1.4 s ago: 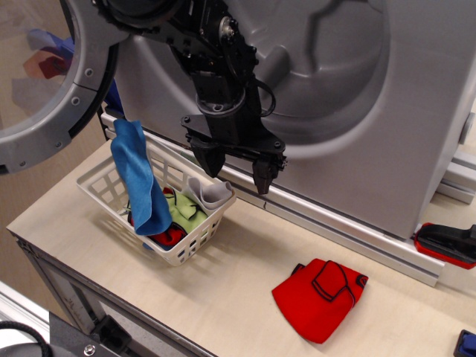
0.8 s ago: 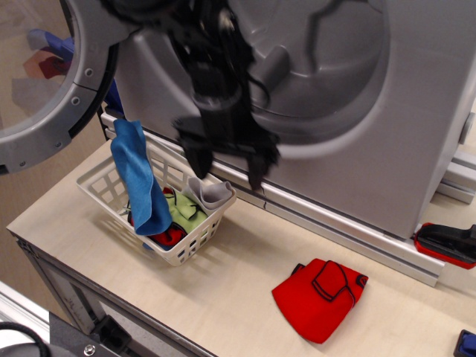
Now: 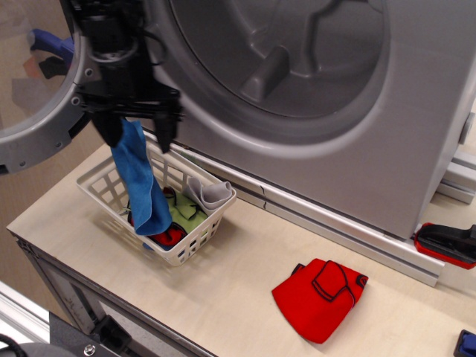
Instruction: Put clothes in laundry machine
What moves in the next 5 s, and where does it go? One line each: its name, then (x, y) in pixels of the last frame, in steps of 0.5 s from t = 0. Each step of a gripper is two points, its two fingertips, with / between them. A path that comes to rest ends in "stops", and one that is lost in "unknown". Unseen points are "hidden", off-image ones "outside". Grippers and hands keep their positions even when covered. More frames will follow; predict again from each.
blue cloth: (139, 180) (143, 185) (146, 190) (151, 186) (163, 148) (175, 110) (230, 93) (290, 89) (316, 71) (315, 66) (310, 70)
black robot gripper: (112, 146)/(165, 152) (122, 164)/(171, 171) (131, 183)/(177, 189) (142, 190)/(183, 196) (161, 151)/(188, 157) (179, 113)/(193, 117) (236, 95)/(246, 100) (295, 85)/(306, 89) (321, 61)/(332, 63) (318, 55)/(331, 55) (305, 68)/(347, 65)

